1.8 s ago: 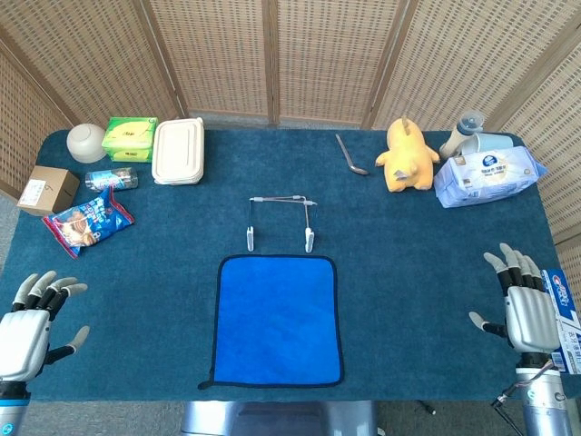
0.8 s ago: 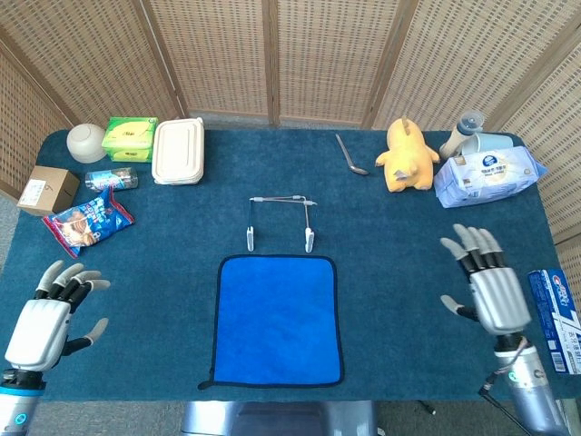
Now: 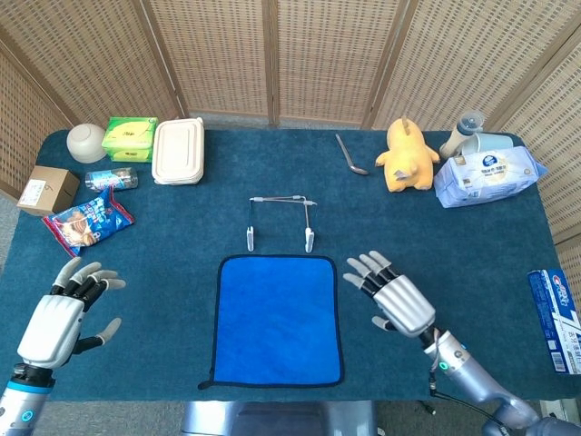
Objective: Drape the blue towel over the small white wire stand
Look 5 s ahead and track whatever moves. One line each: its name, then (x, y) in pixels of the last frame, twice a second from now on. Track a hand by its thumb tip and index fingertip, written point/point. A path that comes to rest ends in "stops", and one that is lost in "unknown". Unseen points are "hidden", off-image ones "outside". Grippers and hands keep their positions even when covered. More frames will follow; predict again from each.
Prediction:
left robot hand: (118, 321)/(123, 283) (119, 322)/(123, 286) (119, 322)/(123, 286) (118, 323)/(121, 287) (117, 323)/(120, 287) (115, 324)/(118, 288) (112, 324)/(115, 288) (110, 324)/(113, 288) (111, 324)/(115, 288) (126, 328)/(137, 295) (158, 325)/(179, 296)
right robot hand: (374, 320)/(345, 276) (354, 322)/(320, 287) (350, 317)/(314, 282) (344, 317)/(309, 282) (338, 316)/(303, 282) (331, 317)/(293, 282) (322, 317)/(284, 285) (315, 312)/(287, 290) (314, 312)/(297, 301) (316, 312)/(303, 306) (318, 310)/(304, 304)

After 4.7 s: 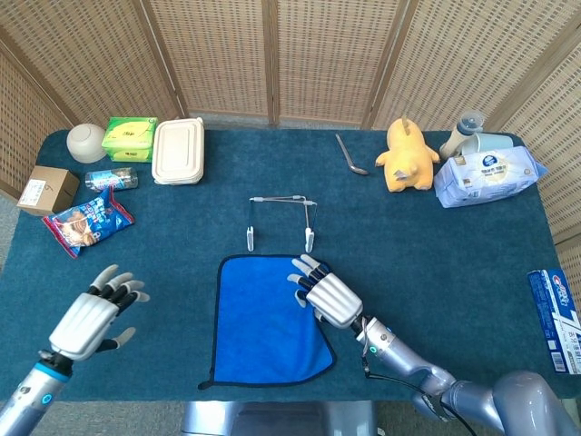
left robot hand: (133, 330)/(148, 298) (171, 323)/(195, 295) (191, 322)/(218, 293) (203, 319)/(230, 292) (210, 318)/(237, 291) (217, 319)/(244, 291) (208, 318)/(234, 291) (213, 318)/(240, 292) (220, 319)/(246, 293) (229, 317)/(254, 291) (237, 314)/(263, 290)
right robot hand: (317, 312)/(303, 305) (319, 310)/(305, 303) (320, 309)/(308, 303) (321, 307)/(309, 301) (323, 306)/(310, 300) (325, 305)/(312, 299) (325, 305)/(312, 299) (326, 305)/(314, 298) (327, 304)/(315, 298) stops

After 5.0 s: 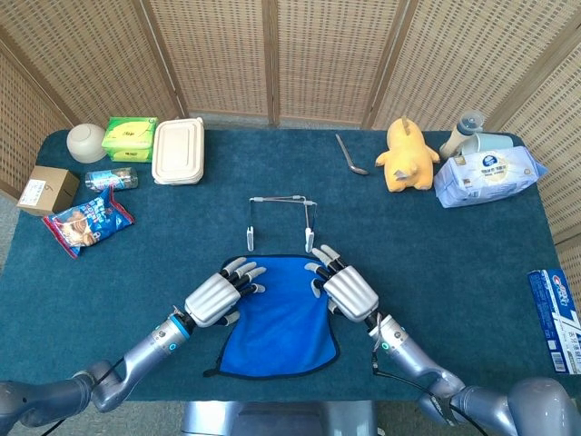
blue towel: (279, 317) (280, 316) (280, 316) (275, 308) (271, 283) (267, 249) (267, 217) (271, 197) (277, 197) stops
left robot hand: (238, 313)/(263, 290) (241, 309)/(263, 292) (239, 307)/(248, 302) (228, 297)/(239, 291) (216, 272)/(229, 264) (211, 236)/(224, 227) (214, 200)/(226, 191) (221, 180)/(232, 171) (227, 182)/(239, 173) stops
right robot hand: (330, 302)/(318, 295) (331, 301)/(319, 294) (330, 302)/(317, 296) (328, 296)/(315, 288) (328, 272)/(315, 260) (326, 239)/(314, 225) (327, 206)/(315, 191) (329, 184)/(317, 171) (331, 183)/(321, 170) stops

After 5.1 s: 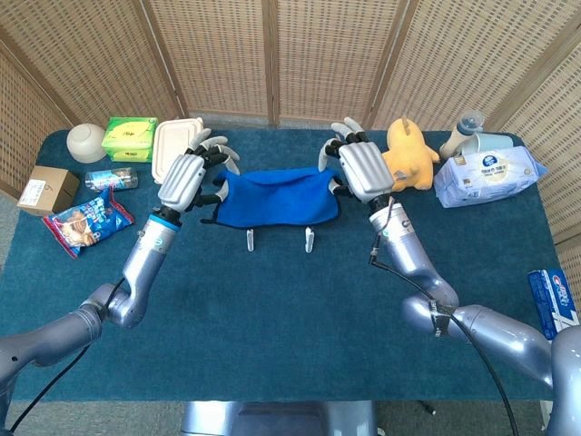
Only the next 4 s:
blue towel: (277, 198) (277, 209) (268, 215) stops
left robot hand: (226, 183)/(238, 173) (223, 193)/(234, 185) (207, 192)/(230, 147) (190, 197)/(216, 155) (162, 211)/(179, 160) (115, 253)/(117, 196) (80, 299)/(75, 242) (75, 320)/(70, 267) (80, 324)/(75, 272)
right robot hand: (331, 183)/(321, 170) (337, 195)/(327, 183) (350, 202)/(320, 147) (372, 206)/(336, 155) (389, 211)/(362, 154) (411, 229)/(403, 166) (436, 258)/(441, 194) (463, 280)/(474, 215) (475, 289)/(489, 224)

